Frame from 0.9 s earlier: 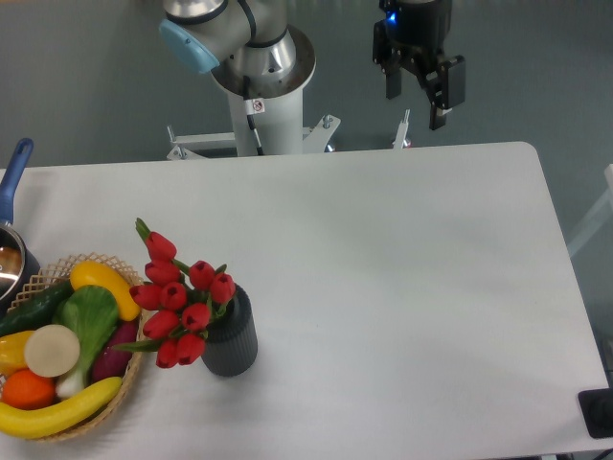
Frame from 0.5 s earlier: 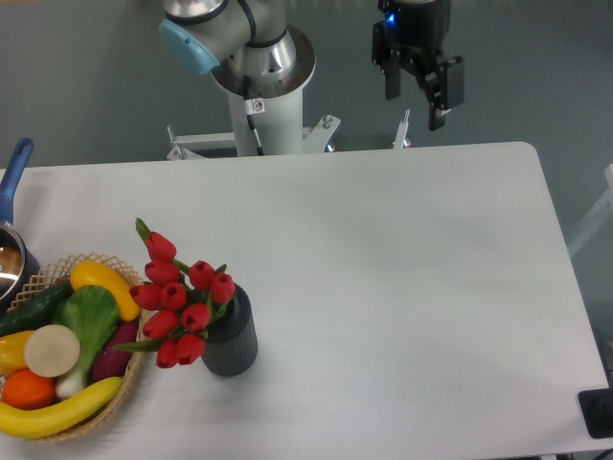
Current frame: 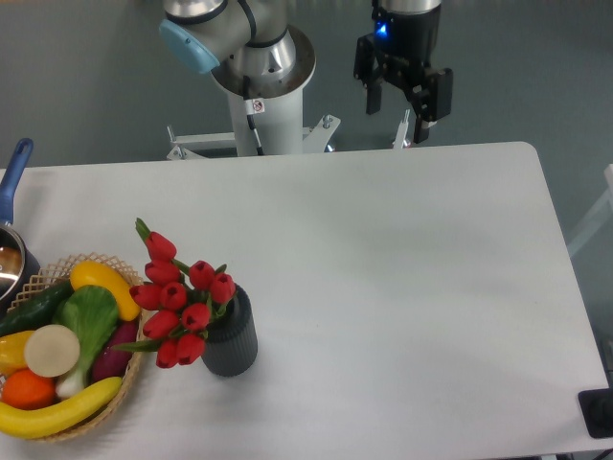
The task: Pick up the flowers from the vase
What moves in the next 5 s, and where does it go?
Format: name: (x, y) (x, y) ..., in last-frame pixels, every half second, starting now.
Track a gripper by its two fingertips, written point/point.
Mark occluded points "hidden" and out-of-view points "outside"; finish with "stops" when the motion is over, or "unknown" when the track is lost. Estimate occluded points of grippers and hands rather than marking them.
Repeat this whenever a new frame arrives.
red tulip bouquet: (185, 304) (185, 304) (185, 304) (185, 304) (185, 304) (185, 304) (185, 304) (180, 305) (180, 297) (181, 285) (182, 274)
gripper: (416, 141)/(372, 114) (384, 162)/(331, 139) (316, 191)/(265, 161) (273, 236)/(229, 201) (256, 277)/(213, 237) (245, 312)/(204, 269) (226, 324)/(189, 279) (206, 320)/(186, 294) (200, 313)/(190, 300) (203, 307)/(192, 294) (195, 286)/(182, 273)

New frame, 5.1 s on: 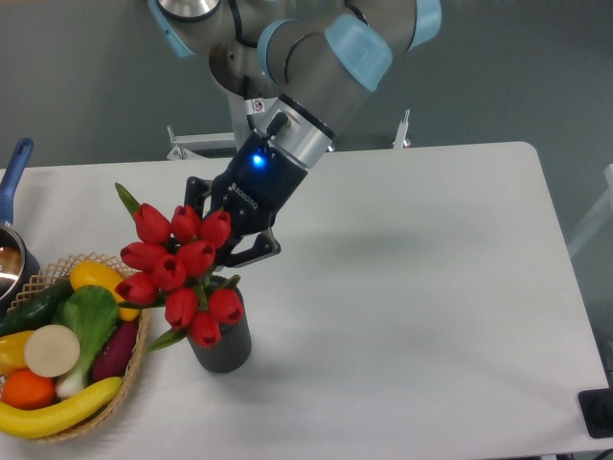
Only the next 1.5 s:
red tulip bouquet: (182, 271) (186, 240) (209, 217) (295, 224)
gripper: (194, 283)/(180, 270) (173, 248)/(156, 234) (207, 238)/(189, 224) (287, 244)/(267, 233)

